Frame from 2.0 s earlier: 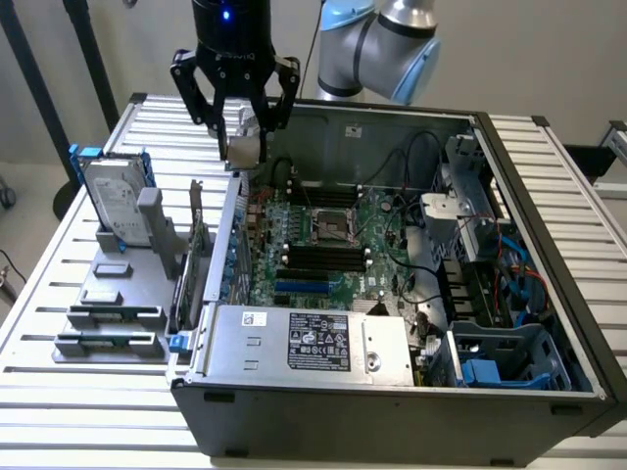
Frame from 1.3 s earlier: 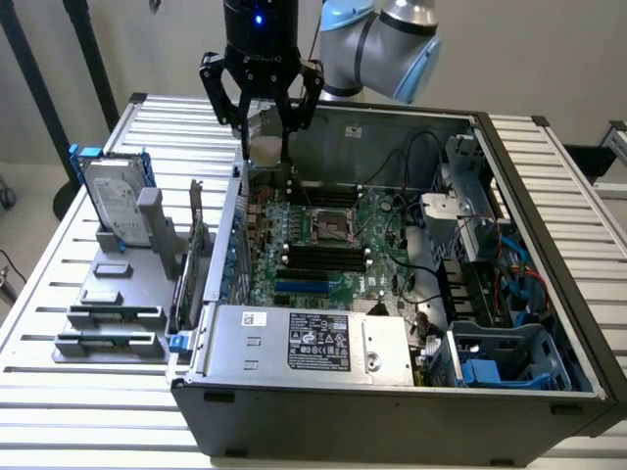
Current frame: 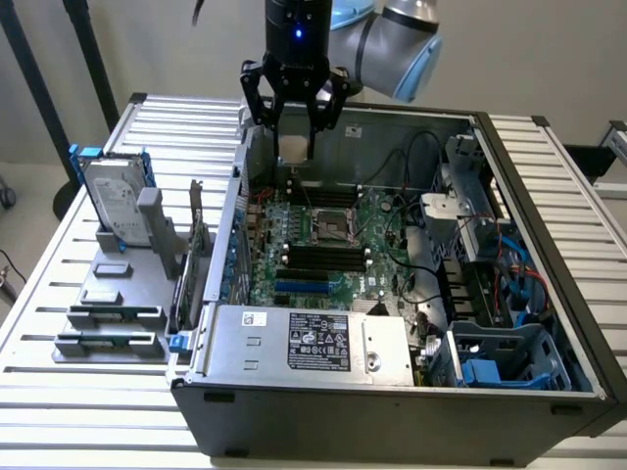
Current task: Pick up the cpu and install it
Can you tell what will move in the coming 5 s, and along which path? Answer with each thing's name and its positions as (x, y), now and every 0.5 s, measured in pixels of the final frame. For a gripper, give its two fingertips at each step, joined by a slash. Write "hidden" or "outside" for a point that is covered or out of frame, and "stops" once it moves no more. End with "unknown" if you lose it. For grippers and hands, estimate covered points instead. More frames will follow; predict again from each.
silver CPU chip: (293, 150) (304, 149) (313, 150) (320, 152) (327, 155) (335, 158) (338, 163) (338, 165) (338, 168) stops
black two-finger gripper: (276, 156)/(311, 158) (288, 154)/(322, 156) (298, 155)/(331, 157) (306, 157)/(338, 159) (313, 160)/(345, 162) (320, 164)/(351, 166) (322, 168)/(353, 170) (323, 171)/(353, 172) (323, 173)/(353, 175) stops

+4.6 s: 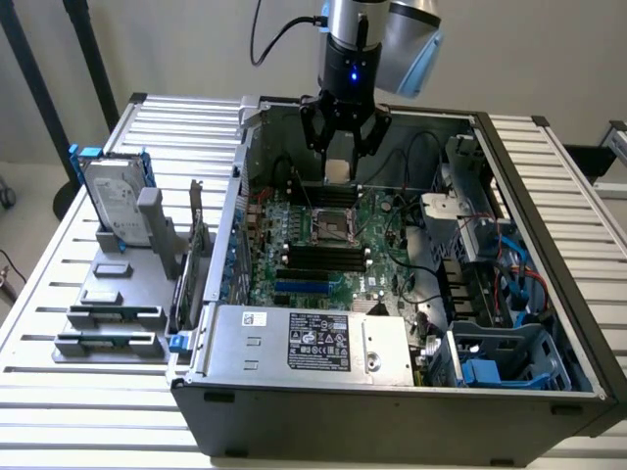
silver CPU chip: (337, 171) (337, 171) (337, 171) (337, 171) (337, 172) (337, 173) (337, 175) (337, 178) (336, 181) (336, 183) (335, 186)
black two-finger gripper: (323, 176)/(353, 178) (323, 176)/(353, 178) (323, 176)/(353, 178) (323, 176)/(353, 178) (323, 176)/(353, 179) (323, 177)/(352, 181) (322, 178)/(351, 184) (323, 180)/(350, 187) (323, 181)/(349, 190) (323, 182)/(348, 195) (323, 184)/(347, 198)

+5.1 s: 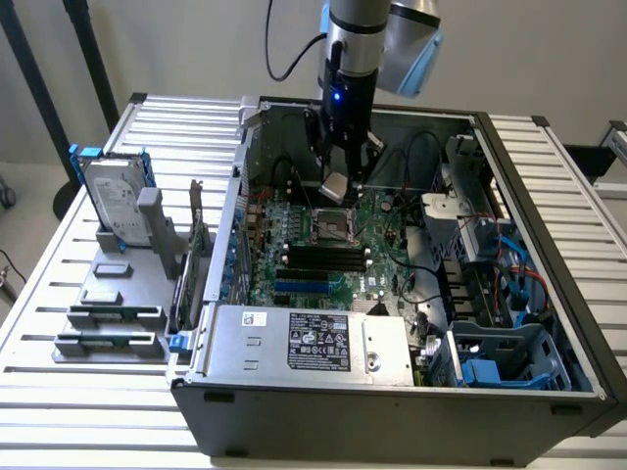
silver CPU chip: (335, 187) (335, 190) (335, 192) (334, 194) (334, 196) (334, 198) (333, 200) (333, 203) (333, 205) stops
black two-finger gripper: (323, 184)/(347, 199) (323, 186)/(346, 203) (324, 188)/(344, 205) (324, 189)/(343, 208) (325, 190)/(342, 210) (326, 192)/(341, 213) (327, 193)/(340, 215) (328, 195)/(338, 217) (329, 196)/(336, 220) stops

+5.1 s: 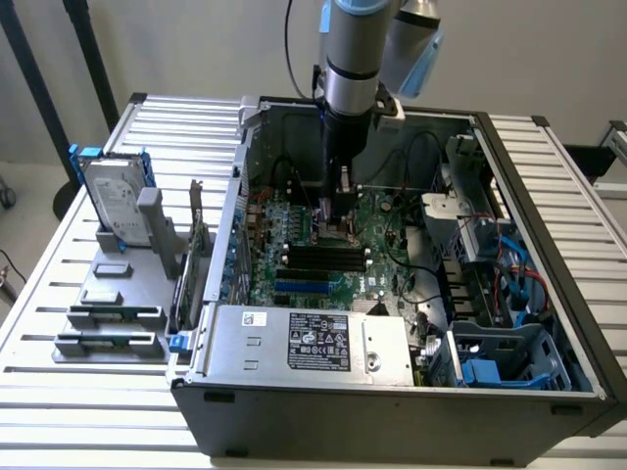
silver CPU chip: (333, 210) (333, 211) (333, 213) (333, 214) (333, 215) (332, 215) (332, 216) (332, 218) stops
black two-finger gripper: (332, 200)/(334, 224) (333, 201)/(334, 225) (334, 203)/(333, 226) (334, 204)/(333, 227) (334, 205)/(333, 228) (333, 206)/(332, 229) (333, 207)/(332, 230) (333, 208)/(332, 231) stops

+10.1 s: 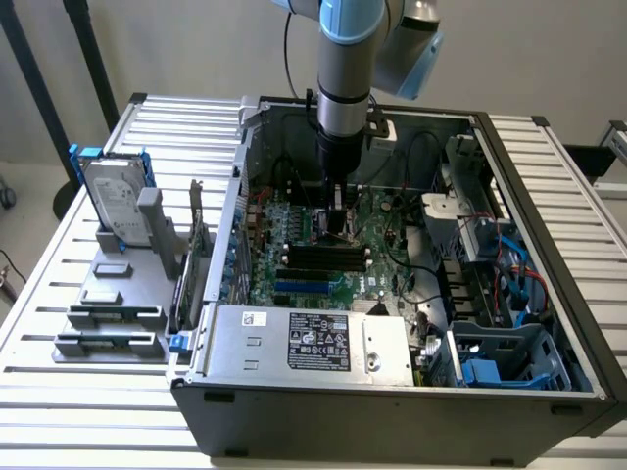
black two-finger gripper: (333, 214)/(332, 237) (333, 214)/(332, 237) (333, 214)/(332, 237) (333, 213)/(332, 238) (333, 211)/(332, 240) (333, 211)/(332, 240) (333, 210)/(332, 239) (333, 208)/(332, 236) (329, 204)/(328, 233) (323, 200)/(322, 228) (318, 197)/(316, 225)

